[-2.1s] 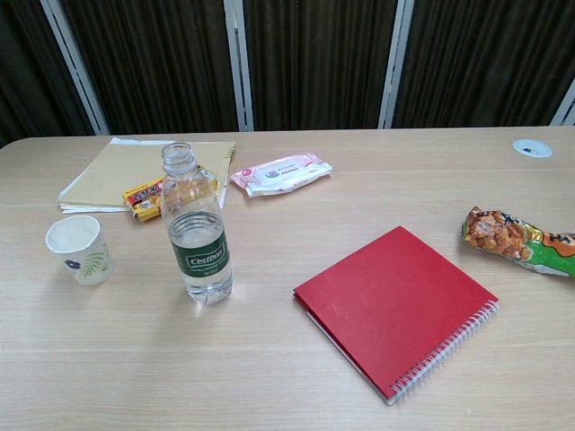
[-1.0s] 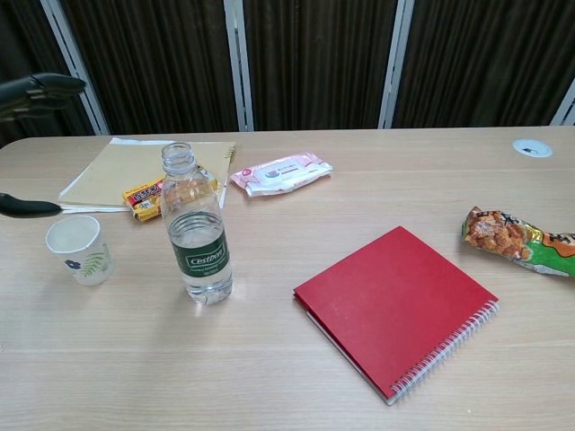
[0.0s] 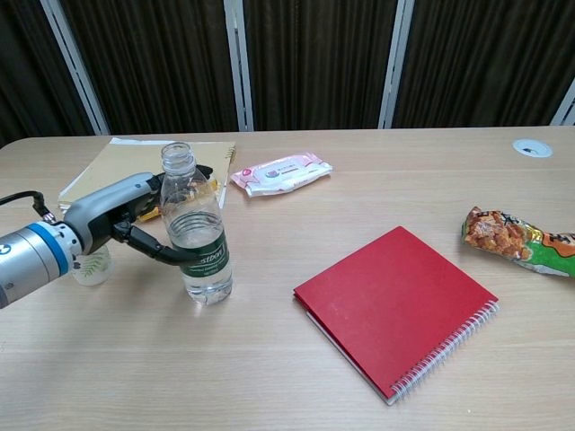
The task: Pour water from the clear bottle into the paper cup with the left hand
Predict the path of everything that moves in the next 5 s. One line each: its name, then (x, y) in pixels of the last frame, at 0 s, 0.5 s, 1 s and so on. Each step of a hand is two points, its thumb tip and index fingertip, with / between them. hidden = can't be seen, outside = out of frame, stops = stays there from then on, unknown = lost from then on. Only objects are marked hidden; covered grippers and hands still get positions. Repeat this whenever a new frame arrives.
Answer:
clear water bottle with green label: (197, 228) (197, 228) (198, 225) (190, 196) (135, 101) (26, 97) hidden (2, 166) (4, 184) (5, 189) (6, 190)
left robot hand: (199, 258)/(212, 170) (220, 263)/(230, 191) (228, 258)/(237, 230) (222, 221)/(226, 206) (172, 126)/(178, 111) (52, 110)/(55, 96) outside (6, 208)/(20, 176) (6, 218)/(26, 165) (1, 221)/(29, 172) (2, 219)/(32, 174)

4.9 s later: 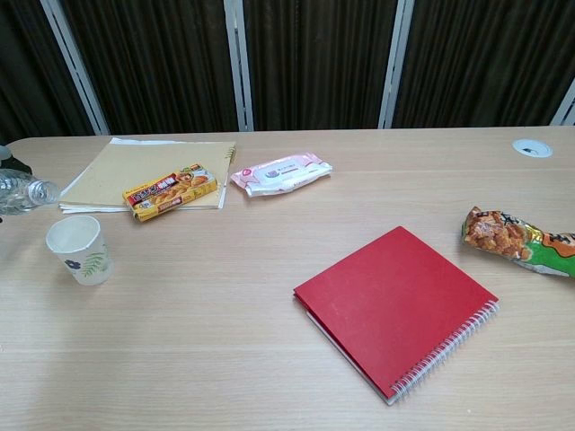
clear water bottle with green label: (5, 190) (7, 190) (8, 188) (7, 182) (23, 155) (69, 99) (158, 110) (215, 166) (217, 206) (215, 219) (215, 219)
left robot hand: (2, 220)/(31, 174) (1, 217)/(33, 172) (1, 213)/(35, 169) (2, 209)/(32, 163) (30, 183)/(52, 143) (99, 122)/(111, 101) (197, 130)/(198, 116) (249, 187)/(247, 171) (247, 227)/(247, 215) (243, 247)/(251, 180) (215, 242)/(225, 157)

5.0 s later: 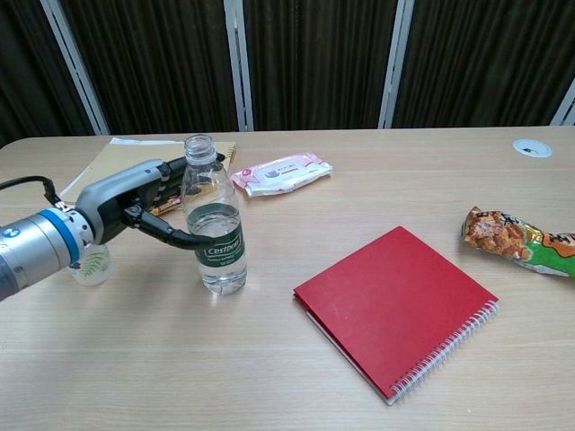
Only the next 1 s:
left robot hand: (215, 242)/(225, 157) (91, 198)/(111, 92) outside

